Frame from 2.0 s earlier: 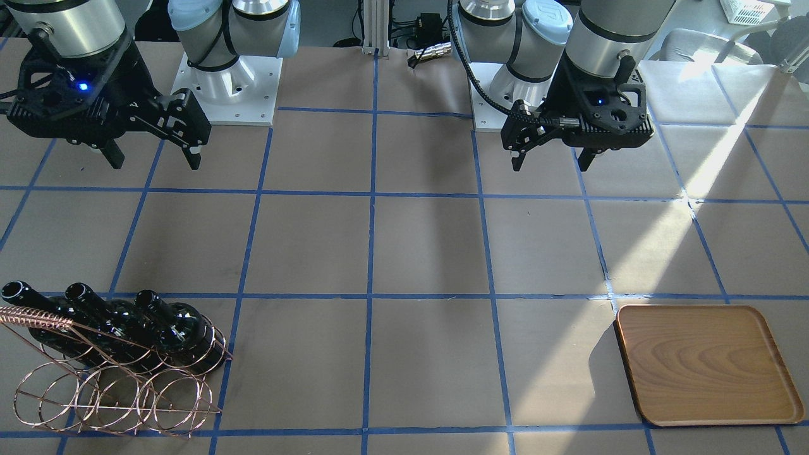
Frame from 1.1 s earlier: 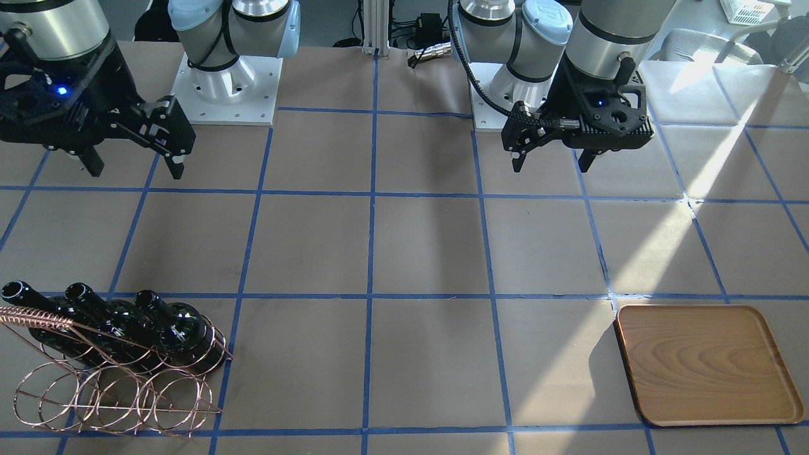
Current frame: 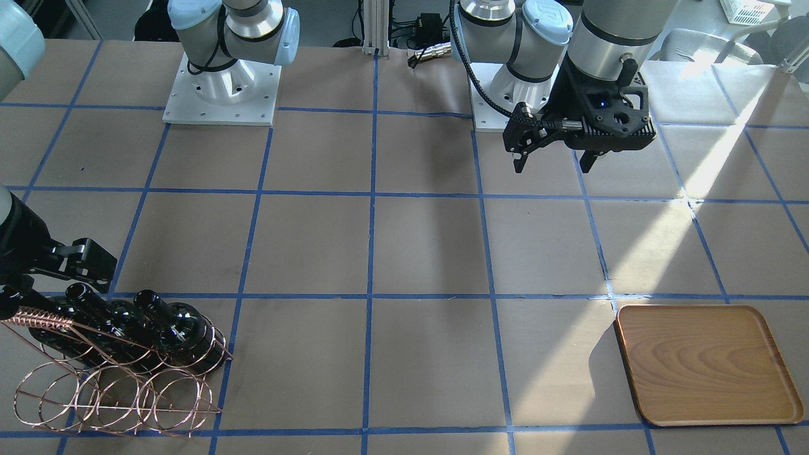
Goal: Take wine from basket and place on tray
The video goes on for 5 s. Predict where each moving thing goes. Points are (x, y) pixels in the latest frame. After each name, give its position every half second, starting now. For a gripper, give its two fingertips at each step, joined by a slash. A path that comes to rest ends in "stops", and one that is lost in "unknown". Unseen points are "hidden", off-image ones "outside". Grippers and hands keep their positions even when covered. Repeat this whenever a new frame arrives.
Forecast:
dark wine bottle: (118, 325) (118, 325) (118, 325) (118, 325) (118, 325) (119, 299) (121, 266) (123, 232) (229, 244) (338, 256) (407, 257)
robot's left gripper: (580, 168)/(519, 168) (580, 168)/(519, 168) (580, 169)/(519, 170) (580, 169)/(520, 170) (581, 169)/(520, 170) (582, 169)/(521, 170) (581, 169)/(520, 170) (580, 170)/(520, 170) (580, 171)/(520, 171) (588, 170)/(528, 172) (640, 174)/(580, 176)
robot's right gripper: (103, 286)/(29, 286) (110, 305)/(40, 306) (119, 310)/(56, 311) (113, 310)/(68, 311) (103, 309)/(80, 310) (94, 300)/(69, 301) (63, 224)/(34, 224) (93, 182)/(66, 181) (218, 199)/(196, 197) (346, 229)/(327, 224) (422, 220)/(403, 213)

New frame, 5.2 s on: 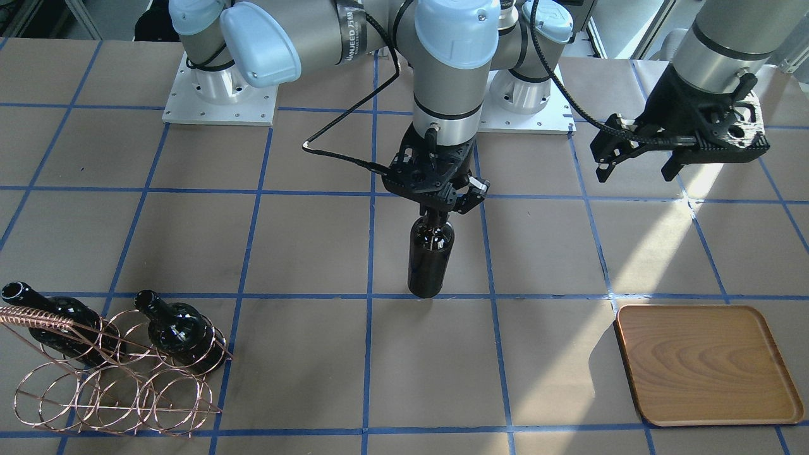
dark wine bottle: (430, 254) (442, 252) (453, 251) (465, 249) stops
robot's left gripper: (663, 176)/(603, 177) (691, 179)/(631, 178) (692, 179)/(632, 178) (689, 181)/(630, 180) (689, 184)/(630, 184) (691, 185)/(631, 184) (672, 185)/(612, 186) (588, 192)/(526, 188) (531, 204)/(473, 200) (510, 228)/(455, 224) (503, 234)/(461, 230)
robot's right gripper: (444, 219)/(426, 212) (482, 226)/(464, 218) (485, 219)/(468, 211) (485, 215)/(468, 208) (493, 215)/(460, 202) (482, 194)/(436, 179) (359, 179)/(304, 171) (231, 161)/(165, 161) (207, 153)/(139, 157) (200, 159)/(132, 151) (209, 165)/(142, 155)

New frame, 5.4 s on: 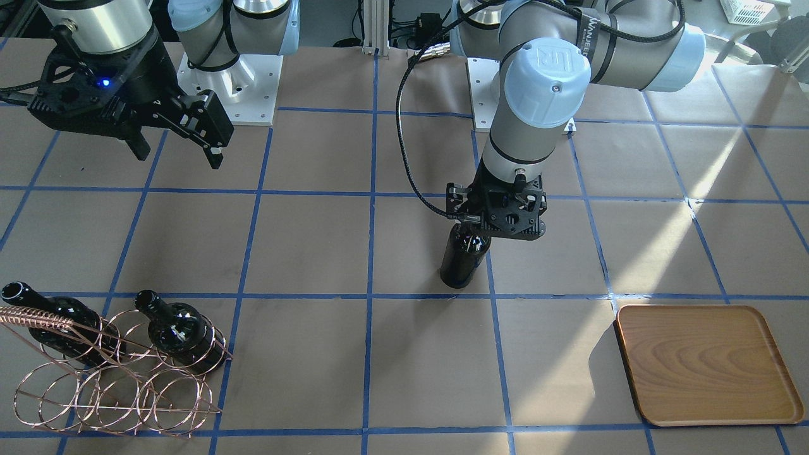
robot's left gripper: (501, 231)/(462, 228) (499, 229)/(462, 226) (487, 231)/(471, 230) (482, 231)/(477, 230) (494, 232)/(465, 229) (507, 229)/(457, 225) (495, 226)/(465, 223) (493, 227)/(467, 225) (486, 226)/(468, 224) stops

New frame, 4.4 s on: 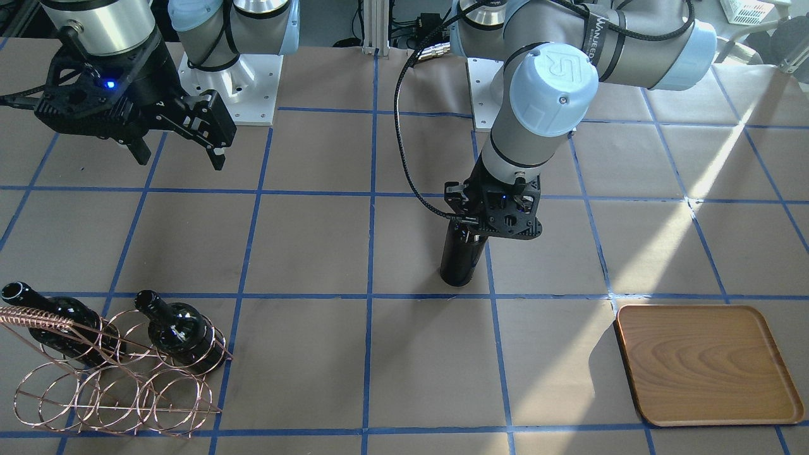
dark wine bottle: (464, 246) (465, 248) (466, 249) (466, 249) (466, 249) (474, 250) (490, 251) (505, 252) (577, 266) (678, 287) (716, 310)
robot's left gripper: (480, 222)/(468, 221) (478, 225)/(473, 224) (502, 223)/(453, 218) (498, 219)/(459, 216) (491, 221)/(466, 218) (492, 222)/(466, 220) (489, 223)/(470, 221) (516, 219)/(496, 218) (622, 236)/(601, 234) (732, 257)/(710, 254) (793, 286)/(771, 283)

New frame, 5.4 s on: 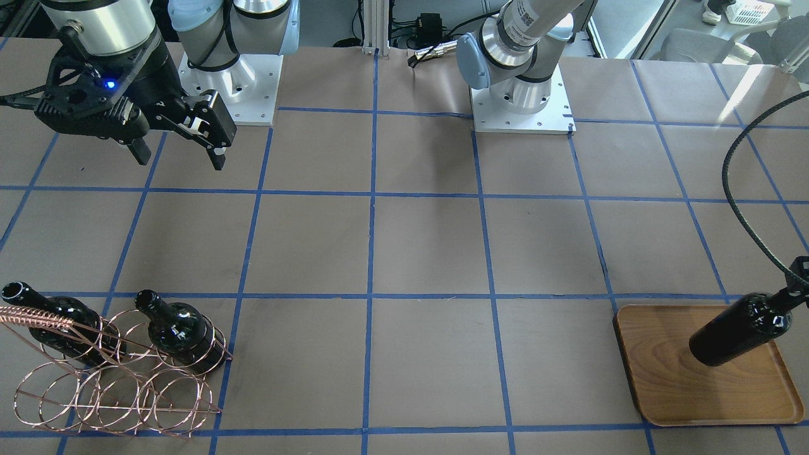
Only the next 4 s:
dark wine bottle: (742, 327) (740, 335) (737, 344) (736, 348) stops
robot's left gripper: (807, 299)/(785, 296) (804, 311)/(782, 307) (803, 318)/(782, 315) outside/(771, 309) outside/(766, 261) (773, 220)/(710, 216) (659, 184)/(593, 180) (599, 164)/(534, 161) (595, 160)/(528, 153)

